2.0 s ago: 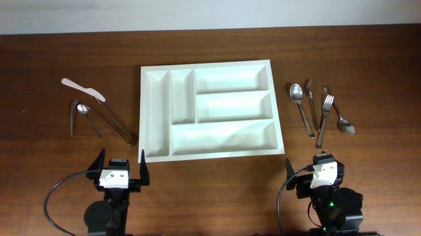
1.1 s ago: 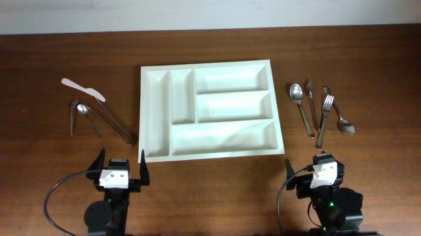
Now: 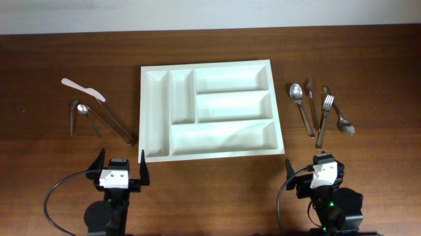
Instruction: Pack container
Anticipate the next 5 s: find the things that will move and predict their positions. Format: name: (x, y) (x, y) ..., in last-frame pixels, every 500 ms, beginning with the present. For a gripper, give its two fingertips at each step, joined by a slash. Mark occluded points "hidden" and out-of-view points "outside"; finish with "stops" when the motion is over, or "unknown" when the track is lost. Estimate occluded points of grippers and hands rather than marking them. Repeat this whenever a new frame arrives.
robot's right gripper: (287, 159)/(321, 153) (290, 153)/(325, 146) (305, 137)/(345, 130) (301, 81)/(336, 83) (316, 87)/(344, 92) (307, 107)/(329, 110) (297, 108)/(318, 109) (296, 113)/(315, 114) (298, 106)/(318, 106) (306, 101)/(326, 101) (308, 104)/(321, 103)

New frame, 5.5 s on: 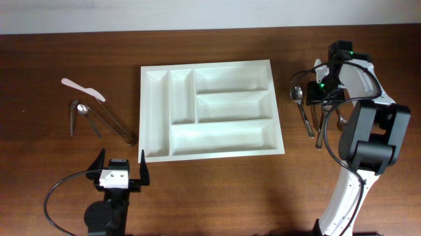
thin metal fork: (312, 104) (317, 91) (322, 74) (282, 76) (242, 89) (232, 109) (228, 111) stops
robot's right gripper: (308, 103)/(321, 103) (312, 106)/(312, 106) (314, 103)/(314, 103) (297, 59)/(297, 59) (229, 93)/(229, 93) (231, 110)/(231, 102) (227, 83)/(240, 64) (278, 75)/(303, 67) (296, 102)/(324, 103) (313, 103)/(342, 109) (310, 113)/(334, 121)

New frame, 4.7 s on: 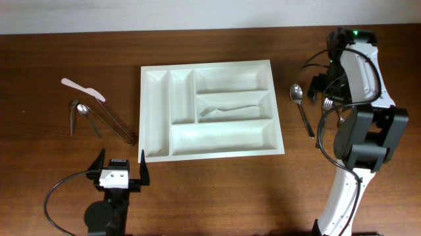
large metal fork: (324, 121) (324, 121) (318, 119) (320, 119) (323, 115) (327, 108) (320, 80) (282, 59) (249, 74) (236, 103) (237, 116)
shiny metal spoon: (301, 109) (290, 109) (286, 109) (286, 109) (286, 109) (286, 109) (286, 109) (286, 109) (286, 109) hidden (286, 109)
robot's right gripper: (315, 103)/(341, 111) (304, 113)/(327, 122) (304, 114)/(318, 119) (318, 119)/(321, 120) (320, 119)/(320, 119) (325, 107)/(325, 107) (319, 72)/(319, 73) (274, 50)/(275, 50) (250, 72)/(251, 72) (241, 103)/(241, 103) (235, 90)/(241, 104)

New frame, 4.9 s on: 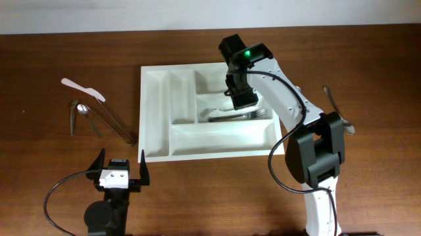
shiny metal spoon: (286, 109) (286, 109) (286, 109) (286, 109) (286, 109) (285, 108) (283, 104) (284, 100) (290, 99) (308, 100) (308, 98)
robot's right gripper: (236, 92)/(241, 107) (254, 80)/(270, 91) (299, 71)/(315, 78) (287, 85)/(302, 89) (288, 97)/(302, 103) (289, 91)/(299, 95) (293, 90)/(296, 91) (293, 89)/(293, 89) (298, 89)/(298, 89) (322, 94)/(322, 94) (314, 95)/(319, 97)

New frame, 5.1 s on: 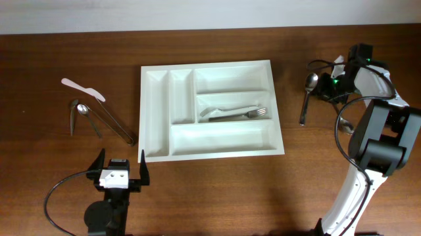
shiny metal spoon: (307, 97) (307, 97) (307, 97) (305, 97) (305, 97) (308, 86) (294, 64) (260, 62) (223, 74) (228, 87) (228, 87)
robot's right gripper: (311, 94)/(318, 98) (303, 94)/(311, 98) (300, 94)/(309, 97) (305, 94)/(307, 95) (306, 95)/(306, 95) (309, 84)/(309, 84) (294, 55)/(294, 55) (233, 60)/(233, 59) (220, 73)/(220, 73) (220, 72)/(224, 59) (237, 53)/(260, 39)

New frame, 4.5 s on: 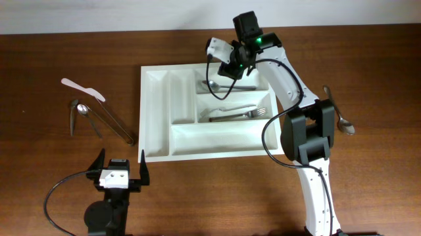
robot's right gripper: (220, 72)/(224, 59) (237, 53)/(260, 39) (301, 64)/(329, 63) (332, 86)/(362, 91) (323, 96)/(353, 100) (345, 85)/(378, 87) (325, 118)/(349, 116) (335, 105)/(362, 101) (332, 111)/(356, 108) (330, 115)/(349, 114) (333, 114)/(344, 114)

